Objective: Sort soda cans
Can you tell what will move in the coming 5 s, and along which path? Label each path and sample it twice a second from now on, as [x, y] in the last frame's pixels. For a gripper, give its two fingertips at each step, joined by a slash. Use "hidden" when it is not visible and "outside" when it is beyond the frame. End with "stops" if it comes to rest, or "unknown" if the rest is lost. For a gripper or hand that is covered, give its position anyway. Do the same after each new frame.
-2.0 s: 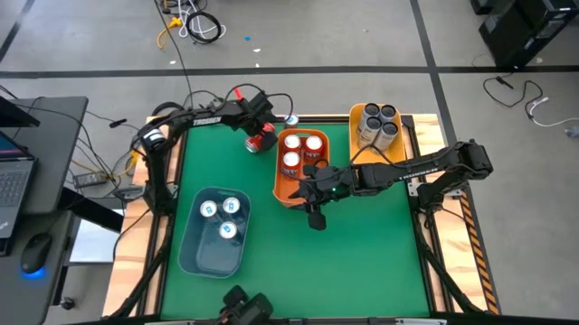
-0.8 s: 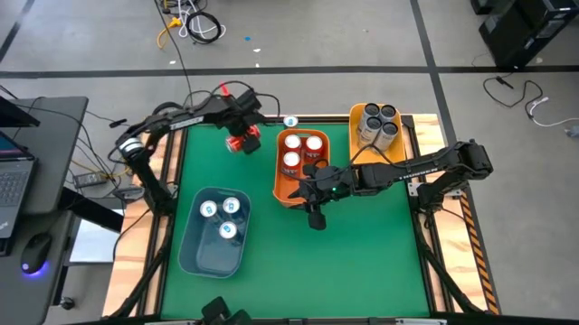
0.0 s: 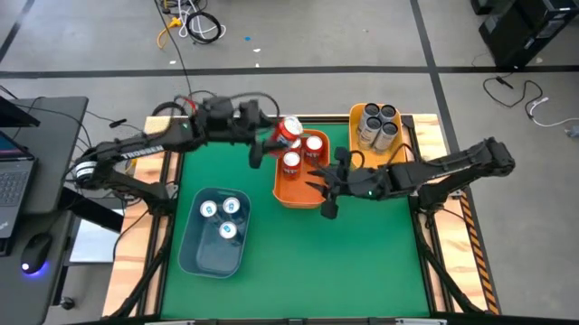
red soda can: [285, 135] [291, 156] [293, 162] [293, 163] [296, 161] [303, 155] [310, 151] [312, 155] [310, 161] [311, 165] [312, 169]
robot's left gripper: [282, 122]/[284, 140] [289, 146]/[287, 164] [292, 152]/[289, 171] [292, 153]/[288, 173] [292, 155]/[289, 174] [292, 151]/[290, 173] [287, 140]/[287, 161] [282, 131]/[283, 151] stops
robot's right gripper: [306, 182]/[308, 174] [314, 179]/[315, 175] [304, 176]/[313, 157] [288, 169]/[300, 146] [279, 164]/[288, 146] [281, 161]/[290, 144] [296, 144]/[307, 128] [301, 152]/[312, 140] [299, 156]/[310, 145] [299, 155]/[313, 143] [299, 149]/[312, 138]

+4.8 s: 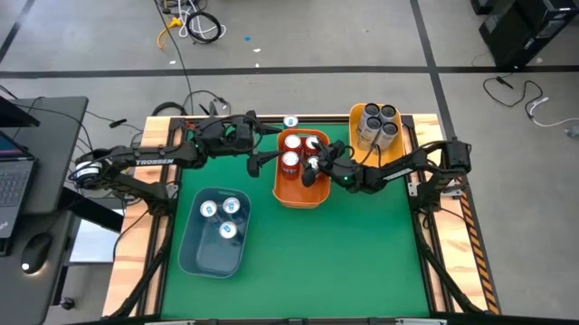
blue soda can: [290, 128] [290, 128] [290, 128] [287, 123] [283, 119] [281, 119] [286, 139] [289, 155] [289, 170] [290, 185] [292, 191]
robot's left gripper: [282, 130]/[283, 150] [278, 124]/[279, 141] [266, 117]/[267, 134] [237, 113]/[238, 131] [219, 123]/[221, 137] [200, 151]/[199, 156] [197, 179]/[197, 179] [245, 182]/[245, 182] [233, 230]/[233, 230] [204, 285]/[204, 285] [214, 278]/[214, 278]
robot's right gripper: [299, 154]/[312, 143] [294, 135]/[307, 124] [280, 122]/[294, 110] [283, 126]/[296, 115] [280, 124]/[288, 117] [272, 112]/[280, 101] [281, 140]/[289, 125] [283, 150]/[291, 136] [283, 169]/[289, 155] [284, 187]/[289, 172] [285, 197]/[290, 181]

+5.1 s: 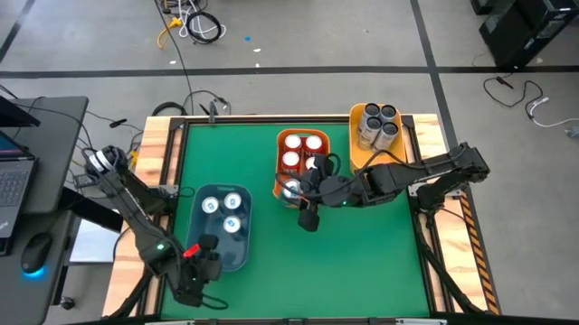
blue soda can: [292, 192] [297, 194] [283, 198] [254, 200] [221, 200] [221, 208] stops
blue soda can: [214, 209] [217, 197] stops
blue soda can: [235, 206] [237, 189] [237, 183] stops
blue soda can: [234, 227] [240, 209] [242, 203] hidden hidden hidden hidden hidden hidden hidden hidden
blue plastic bin: [219, 227] [227, 211] [230, 206] stops
robot's left gripper: [220, 275]/[220, 275] [242, 247]/[242, 247] [253, 235]/[253, 235] [209, 197]/[209, 197] [203, 184]/[203, 184] [203, 184]/[203, 184] [203, 185]/[203, 185] [203, 185]/[203, 185] [203, 187]/[203, 187] [204, 187]/[204, 187] [213, 213]/[213, 213]
robot's right gripper: [286, 197]/[291, 182] [290, 198]/[295, 183] [287, 199]/[292, 183] [239, 201]/[244, 184] [212, 204]/[217, 189] [214, 212]/[219, 198] [218, 216]/[223, 201] [219, 213]/[223, 198] [217, 216]/[222, 199] [213, 213]/[218, 195] [226, 207]/[228, 193]

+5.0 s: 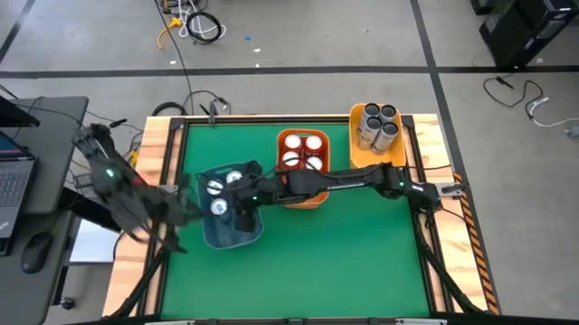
blue soda can: [222, 210] [222, 210] [222, 210] [223, 195] [221, 178] [221, 168] [222, 167] [223, 159] [226, 148] [227, 142] [228, 143]
blue soda can: [218, 192] [218, 192] [218, 192] [220, 177] [221, 160] [221, 151] [222, 150] [223, 142] [225, 132] [226, 127] [226, 127]
blue soda can: [237, 183] [237, 183] [237, 183] [237, 170] [238, 156] [239, 148] [239, 147] [240, 139] [241, 130] [242, 124] [242, 124]
blue soda can: hidden [242, 203] [242, 203] [243, 187] [240, 173] [240, 164] [241, 162] [242, 154] [243, 144] [244, 138] [245, 138]
blue plastic bin: [230, 206] [230, 206] [230, 206] [229, 190] [227, 175] [227, 166] [227, 164] [229, 156] [230, 147] [232, 141] [233, 141]
robot's left gripper: [213, 213]/[213, 213] [225, 257]/[225, 257] [229, 257]/[229, 257] [227, 233]/[227, 233] [218, 208]/[218, 208] [218, 197]/[218, 197] [230, 210]/[230, 210] [231, 191]/[231, 191] [235, 172]/[235, 172] [238, 168]/[238, 168] [240, 172]/[240, 172]
robot's right gripper: [226, 207]/[228, 193] [273, 204]/[273, 203] [275, 207]/[275, 207] [279, 201]/[279, 201] [281, 192]/[281, 192] [283, 179]/[283, 179] [286, 193]/[286, 193] [309, 197]/[310, 197] [327, 193]/[327, 193] [322, 175]/[322, 175] [326, 191]/[326, 191]

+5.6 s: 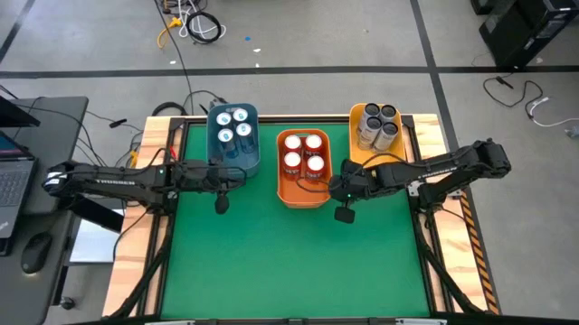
red soda can: [315, 170] [312, 168] [309, 165] [308, 164] [308, 164] [302, 159] [299, 157] [297, 153] [296, 150] [295, 144] [294, 142]
red soda can: [292, 165] [289, 164] [286, 162] [285, 161] [285, 161] [280, 154] [278, 152] [275, 149] [274, 146] [273, 141] [273, 140]
red soda can: [292, 149] [291, 148] [288, 146] [286, 145] [286, 145] [282, 139] [280, 136] [278, 134] [276, 131] [274, 126] [273, 125]
red soda can: [313, 150] [311, 148] [308, 146] [306, 144] [306, 144] [302, 139] [300, 137] [297, 135] [295, 131] [293, 125] [293, 124]
orange plastic bin: [304, 168] [301, 166] [299, 164] [298, 162] [298, 162] [290, 157] [288, 154] [286, 152] [286, 148] [285, 143] [285, 141]
robot's left gripper: [246, 183]/[246, 183] [247, 189]/[247, 189] [247, 189]/[247, 189] [248, 189]/[248, 189] [249, 192]/[249, 192] [252, 195]/[252, 195] stops
robot's right gripper: [334, 195]/[334, 195] [328, 172]/[328, 172] [323, 158]/[323, 158] [320, 182]/[320, 182] [324, 202]/[324, 202] [316, 180]/[316, 180] [313, 157]/[313, 157] [315, 155]/[315, 155] [304, 193]/[304, 193] [307, 175]/[307, 175] [314, 169]/[314, 169]

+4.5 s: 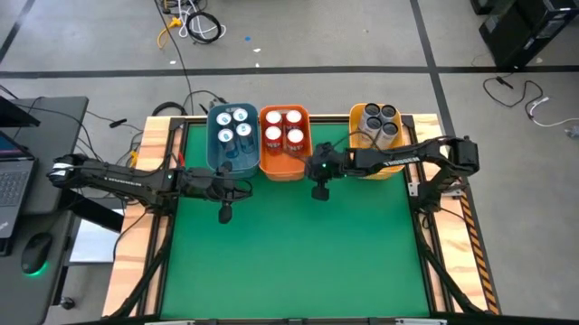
tall silver can: [369, 133] [369, 133] [369, 133] [369, 133] [367, 132] [352, 132] [335, 131] [329, 130] stops
tall silver can: [385, 138] [385, 138] [385, 138] [384, 138] [383, 137] [367, 136] [351, 134] [345, 134] stops
tall silver can: [368, 119] [368, 119] [368, 119] [368, 119] [368, 118] [351, 118] [332, 117] [327, 117] stops
tall silver can: [385, 121] [385, 121] [385, 121] [384, 121] [384, 120] [366, 118] [347, 117] [342, 117] stops
yellow plastic bin: [376, 142] [376, 142] [376, 142] [376, 142] [375, 141] [358, 140] [342, 139] [336, 139] stops
robot's right gripper: [307, 175]/[307, 175] [314, 169]/[314, 169] [354, 172]/[357, 166] [355, 171]/[359, 164] [347, 165]/[347, 164] [338, 167]/[338, 167] [323, 161]/[323, 161] [309, 164]/[310, 162] [306, 160]/[308, 151] [314, 176]/[314, 176] [337, 172]/[337, 172]

